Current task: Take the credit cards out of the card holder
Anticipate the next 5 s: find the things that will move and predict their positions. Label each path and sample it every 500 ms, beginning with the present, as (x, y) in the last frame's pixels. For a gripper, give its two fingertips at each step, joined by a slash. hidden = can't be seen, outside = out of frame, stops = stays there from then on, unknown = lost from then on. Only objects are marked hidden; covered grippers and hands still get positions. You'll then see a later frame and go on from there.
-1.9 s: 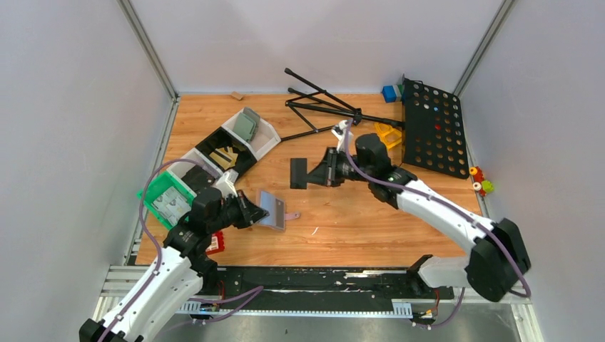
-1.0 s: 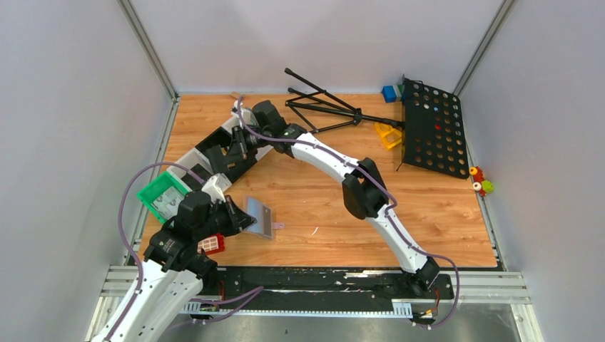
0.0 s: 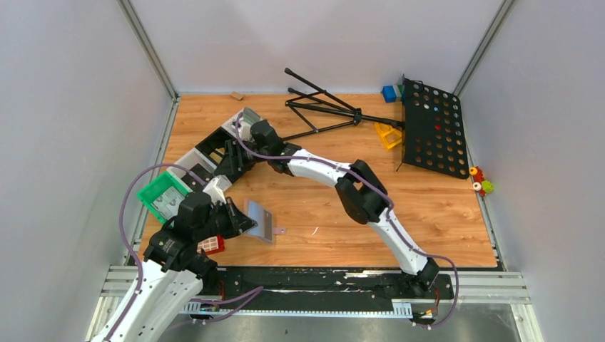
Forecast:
pink card holder with blue sleeves: (260, 221) (268, 217) (282, 205) (289, 188) (291, 186) (293, 188) (296, 193) (295, 198) (292, 204) (289, 206) (288, 206)
black credit card: (268, 225) (277, 221) (293, 208) (305, 189) (308, 187) (310, 189) (311, 192) (307, 197) (302, 201) (299, 203) (297, 204)
robot's left gripper: (256, 223)/(256, 223) (264, 219)/(264, 219) (277, 208)/(277, 208) (281, 192)/(281, 192) (280, 188)/(280, 188) (280, 192)/(280, 192) (280, 197)/(279, 197) (264, 197)/(270, 197) (289, 209)/(291, 209) stops
robot's right gripper: (216, 170)/(224, 167) (261, 177)/(279, 168) (309, 211)/(324, 201) (316, 213)/(326, 212) (313, 198)/(317, 202) (314, 191)/(313, 192) (315, 190)/(315, 190) (314, 193)/(314, 193) (304, 200)/(305, 200) (301, 202)/(301, 202) (299, 201)/(300, 201)

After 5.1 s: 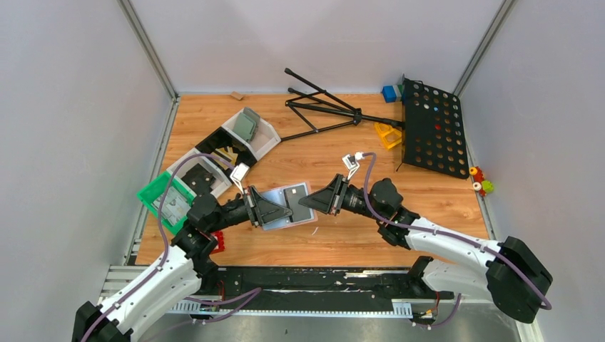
pink card holder with blue sleeves: (287, 206) (290, 208) (292, 208) (293, 208) (295, 207) (297, 207) (301, 206) (312, 203) (321, 203) stops
black credit card: (297, 204) (298, 206) (299, 206) (297, 206) (295, 206) (295, 207) (292, 208) (279, 200) (249, 184) (217, 175) (204, 177)
robot's left gripper: (292, 211)/(292, 211) (291, 212)/(291, 212) (293, 212)/(293, 212) (293, 213)/(293, 213) (291, 212)/(291, 212) (291, 213)/(291, 213) (292, 212)/(292, 212) (282, 210)/(282, 210) (252, 188)/(252, 188) (223, 172)/(223, 172) (206, 170)/(206, 170)
robot's right gripper: (299, 202)/(300, 202) (304, 202)/(304, 202) (305, 202)/(305, 202) (306, 202)/(306, 202) (309, 201)/(309, 201) (312, 201)/(312, 201) (312, 201)/(312, 201) (327, 195)/(327, 195) (332, 200)/(332, 201) stops

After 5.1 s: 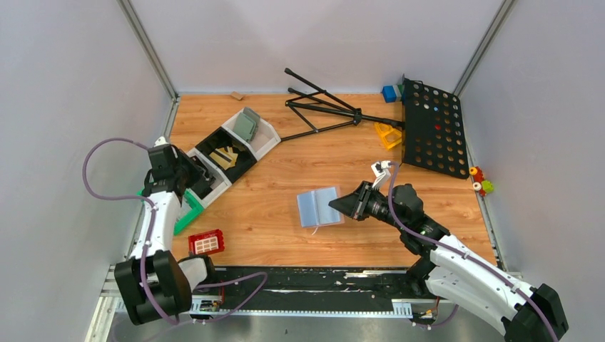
pink card holder with blue sleeves: (320, 207) (320, 208) (319, 209) (317, 209) (314, 207) (308, 200) (303, 198) (302, 200) (302, 204) (305, 212) (303, 219)
robot's left gripper: (203, 170)/(203, 170) (202, 172)/(202, 172) (199, 175)/(201, 173) (192, 174)/(201, 162) (212, 177)/(229, 163) (256, 200)/(269, 193) (274, 205)/(281, 200) (279, 206)/(284, 202) (284, 204)/(285, 203) (290, 212)/(290, 212) (289, 219)/(289, 219)
robot's right gripper: (330, 204)/(330, 204) (329, 204)/(330, 204) (329, 205)/(329, 205) (328, 206)/(328, 206) (324, 202)/(324, 202) (320, 195)/(320, 195) (316, 194)/(316, 194) (315, 195)/(315, 195) (317, 199)/(317, 200) (317, 207)/(318, 207) (317, 218)/(320, 219)

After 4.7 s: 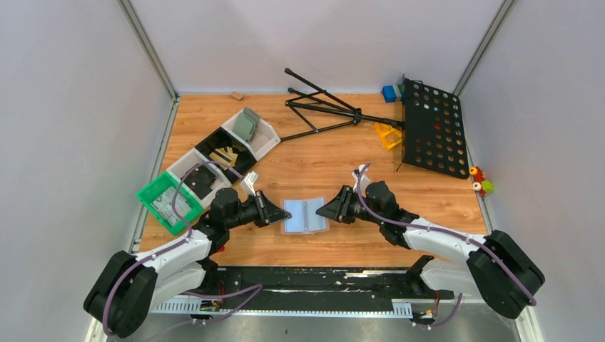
pink card holder with blue sleeves: (305, 215) (302, 221) (299, 226) (297, 228) (297, 229) (297, 229) (297, 230) (295, 232) stops
robot's left gripper: (291, 215)/(291, 215) (289, 220)/(289, 220) (288, 226)/(288, 226) (289, 228)/(289, 228) (290, 229)/(290, 229) (289, 229)/(293, 229) (288, 230)/(295, 229) (286, 231)/(298, 229) (287, 230)/(301, 226) (289, 226)/(304, 222) (293, 222)/(304, 219)
robot's right gripper: (317, 212)/(319, 213) (317, 221)/(319, 221) (315, 226)/(316, 226) (310, 226)/(312, 226) (306, 227)/(308, 227) (305, 228)/(309, 229) (303, 229)/(309, 230) (301, 231)/(307, 231) stops

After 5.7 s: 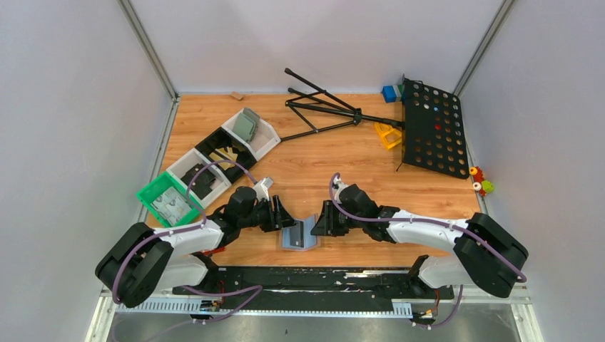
robot's left gripper: (291, 226)/(299, 224) (292, 226)/(299, 224) (296, 226)/(297, 225) (297, 227)/(297, 227) (294, 224)/(295, 224) (290, 223)/(291, 223) (288, 225)/(288, 225) (286, 227)/(291, 225) (285, 229)/(292, 226) (288, 229)/(288, 229) (295, 226)/(295, 226)
robot's right gripper: (312, 233)/(316, 233) (315, 236)/(317, 236) (314, 235)/(315, 235) (311, 237)/(319, 237) (300, 235)/(318, 236) (292, 236)/(311, 236) (303, 234)/(314, 235) (307, 237)/(313, 237) (310, 236)/(311, 236) (318, 231)/(328, 231) (314, 232)/(319, 230)

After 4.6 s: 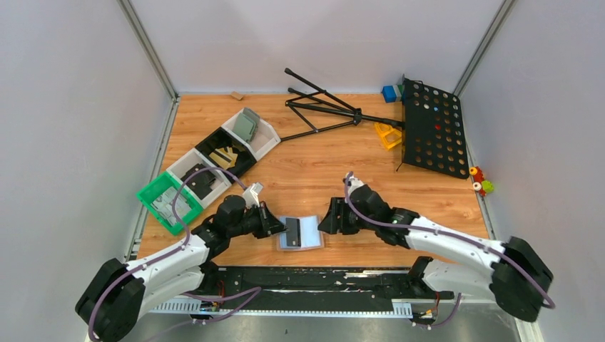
pink card holder with blue sleeves: (301, 232) (308, 229) (310, 226) (311, 223) (311, 220) (294, 223) (282, 226) (274, 228) stops
black credit card: (293, 231) (301, 228) (303, 225) (304, 222) (318, 217) (324, 210) (317, 207) (303, 207) (295, 205) (290, 204) (248, 186)
robot's left gripper: (288, 229)/(288, 229) (296, 225)/(296, 225) (299, 221)/(299, 221) (297, 219)/(297, 219) (296, 215)/(296, 215) (288, 219)/(288, 219) (261, 223)/(273, 223) (252, 210)/(274, 210) (285, 207)/(293, 207) (293, 205)/(293, 205) (252, 181)/(252, 181)
robot's right gripper: (319, 229)/(329, 228) (313, 233)/(317, 231) (307, 233)/(310, 232) (307, 231)/(307, 231) (318, 226)/(318, 226) (329, 216)/(329, 216) (319, 214)/(319, 214) (307, 215)/(307, 215) (297, 212)/(297, 212) (295, 211)/(298, 210) (310, 207)/(320, 206)

